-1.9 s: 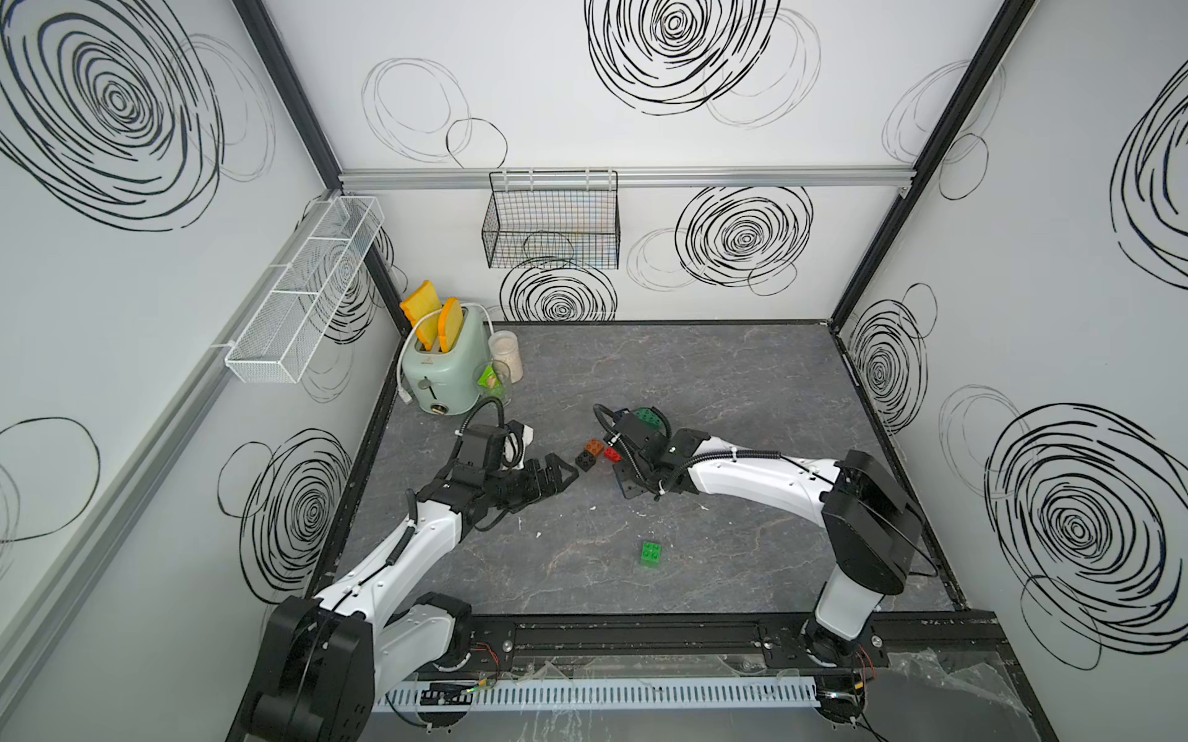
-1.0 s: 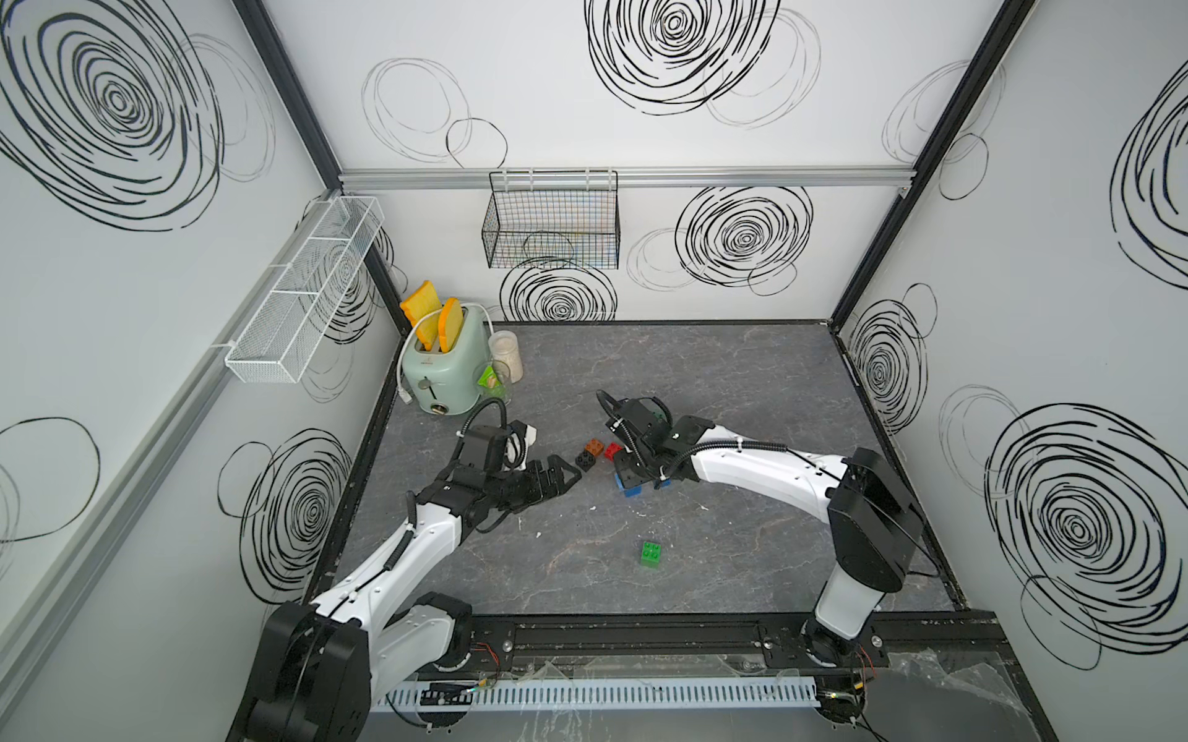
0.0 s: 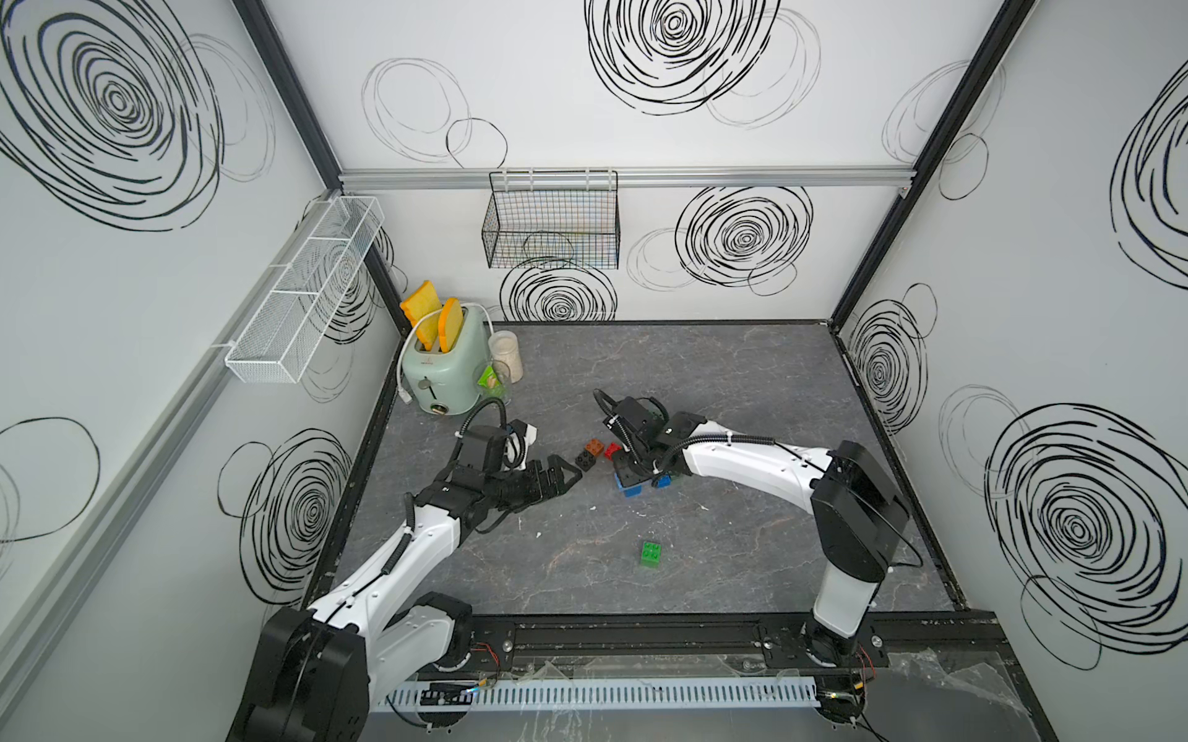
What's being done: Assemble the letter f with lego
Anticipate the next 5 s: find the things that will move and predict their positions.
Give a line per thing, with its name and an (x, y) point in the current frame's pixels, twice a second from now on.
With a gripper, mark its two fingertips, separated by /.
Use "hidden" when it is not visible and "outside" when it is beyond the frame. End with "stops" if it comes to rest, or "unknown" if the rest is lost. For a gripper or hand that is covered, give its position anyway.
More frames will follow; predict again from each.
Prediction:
right gripper: (624, 488)/(616, 466) (624, 488)/(616, 466) (624, 490)/(616, 467) (626, 493)/(616, 471) (626, 494)/(616, 472) (625, 495)/(616, 473) (622, 495)/(613, 473) (618, 492)/(609, 467) (615, 490)/(606, 464) (613, 488)/(603, 460) (663, 477)/(657, 447)

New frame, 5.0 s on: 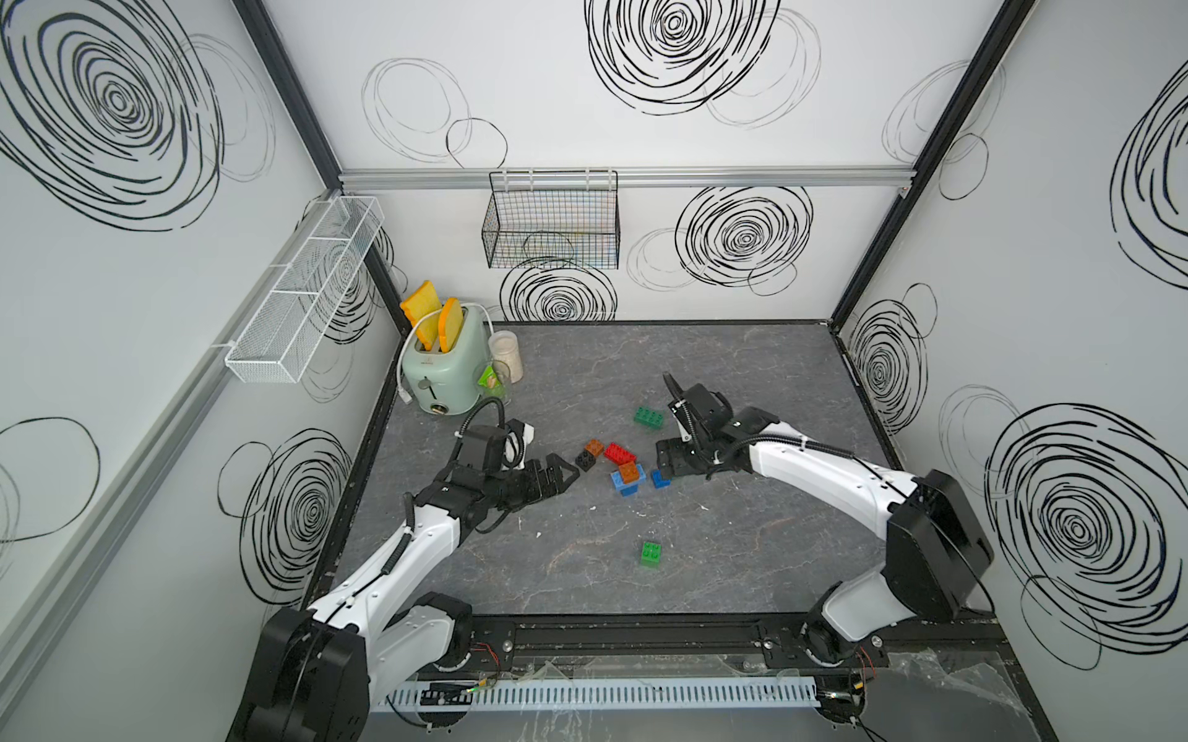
left gripper: (579, 477)/(575, 469) (572, 471)/(570, 464) (555, 464)/(555, 456) (551, 462)/(551, 454) (553, 462)/(551, 454) (553, 462)/(553, 454) (565, 471)/(562, 463) (593, 488)/(589, 480) (603, 491)/(601, 482) stops
right gripper: (663, 477)/(657, 447) (657, 499)/(655, 473) (651, 469)/(651, 454) (655, 469)/(655, 451) (663, 490)/(659, 467) (660, 491)/(654, 471) (661, 495)/(655, 474) (661, 485)/(655, 466) (646, 479)/(640, 461) (633, 490)/(625, 471) (631, 490)/(624, 471)

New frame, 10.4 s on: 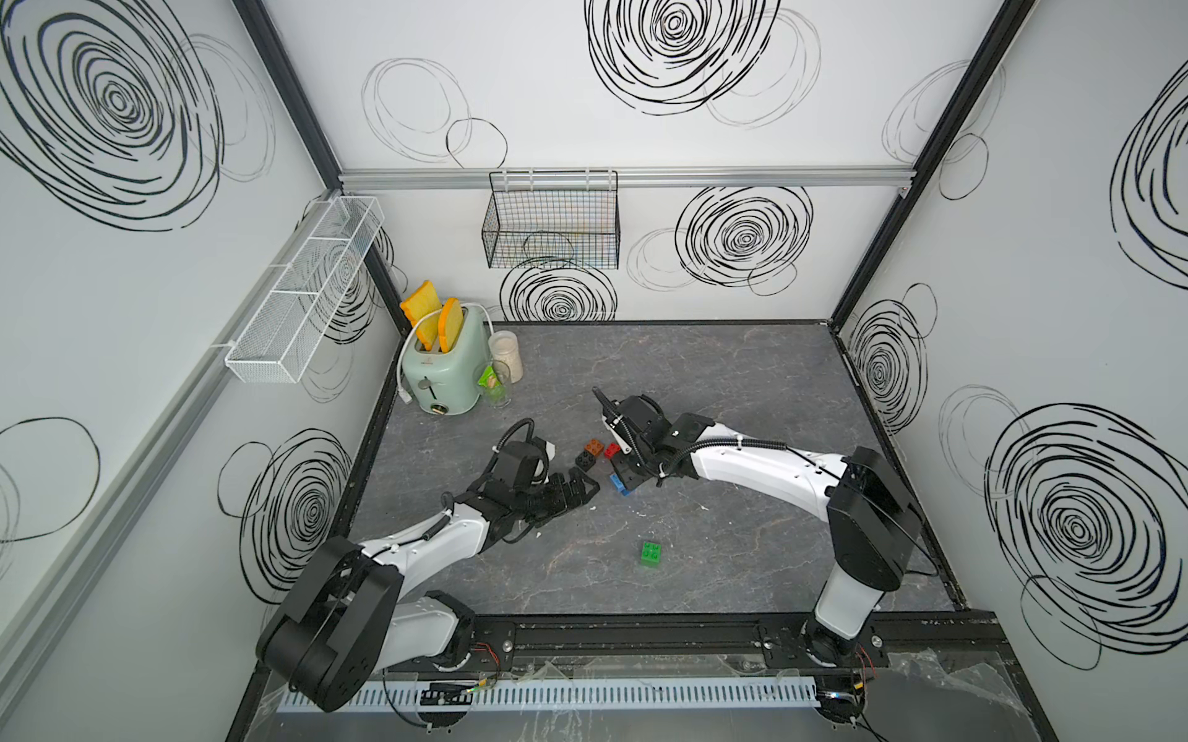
left gripper: (598, 492)/(598, 482) (598, 492)/(598, 482) (602, 480)/(601, 471) (604, 473)/(602, 464) (600, 475)/(598, 465) (598, 474)/(596, 464) (597, 467)/(593, 458) (592, 464)/(586, 456) (589, 463)/(583, 455) stops
right gripper: (626, 488)/(616, 469) (626, 490)/(616, 471) (629, 491)/(620, 472) (633, 495)/(624, 475) (637, 501)/(627, 477) (645, 458)/(640, 431) (637, 436)/(635, 408) (625, 423)/(627, 399) (620, 422)/(622, 400) stops

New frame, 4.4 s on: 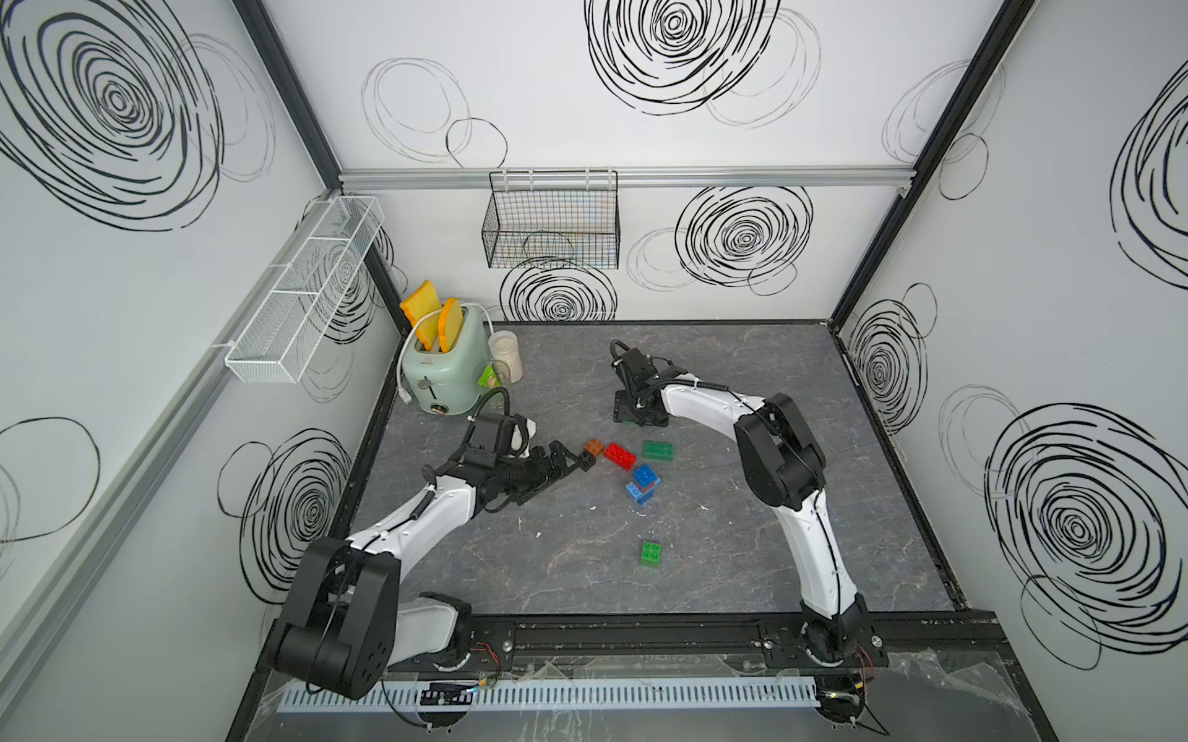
left gripper: (587, 462)/(581, 454) (581, 463)/(575, 456) (578, 464)/(572, 456) (590, 472)/(586, 463) (615, 487)/(611, 477) (635, 496)/(628, 485) stops
right gripper: (616, 421)/(618, 401) (616, 424)/(618, 405) (616, 425)/(618, 406) (626, 435)/(625, 417) (643, 450)/(638, 431) (653, 466)/(643, 446) (650, 479)/(639, 459) (651, 485)/(640, 465) stops

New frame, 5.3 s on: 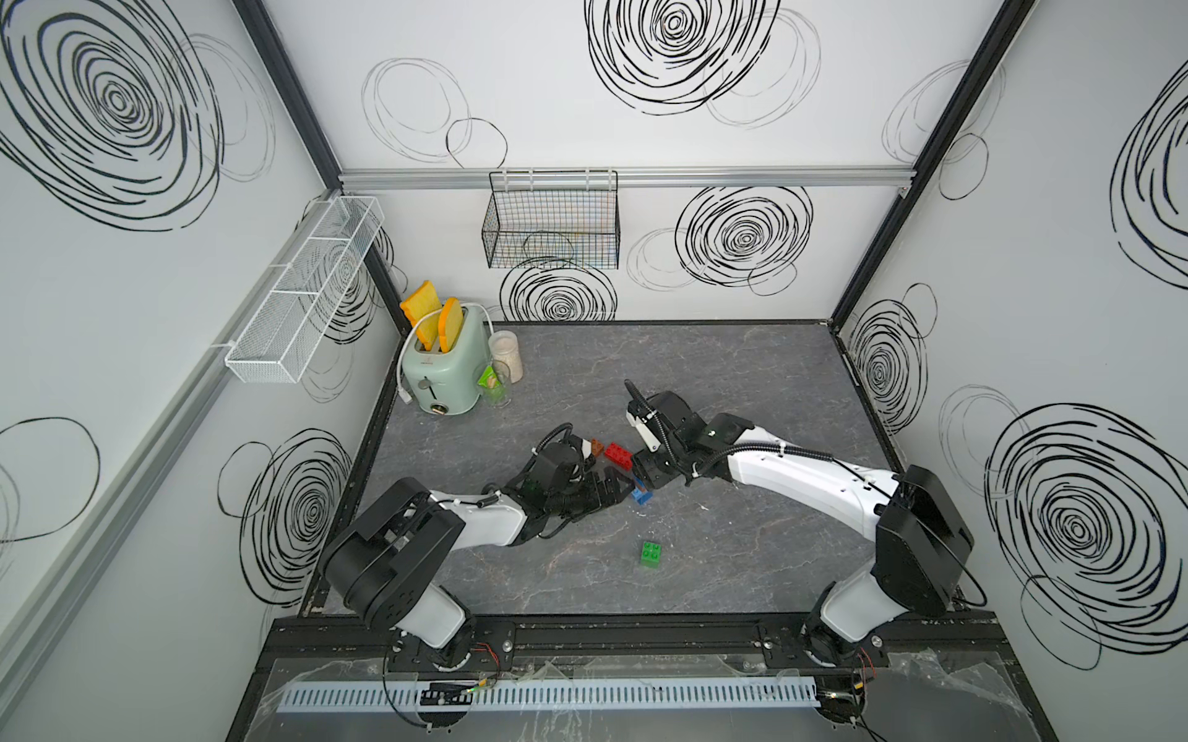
long light blue lego brick: (637, 492) (637, 492) (637, 492) (639, 492) (639, 492) (639, 492) (639, 490) (644, 488) (639, 480) (633, 475) (627, 469)
left gripper: (633, 490)/(626, 477) (633, 490)/(626, 477) (633, 490)/(626, 477) (635, 488)/(627, 477) (635, 488)/(627, 477) (635, 488)/(626, 475) (614, 482)/(616, 466) (600, 480)/(607, 458) (606, 485)/(607, 462) (617, 489)/(610, 469) (627, 493)/(613, 477)

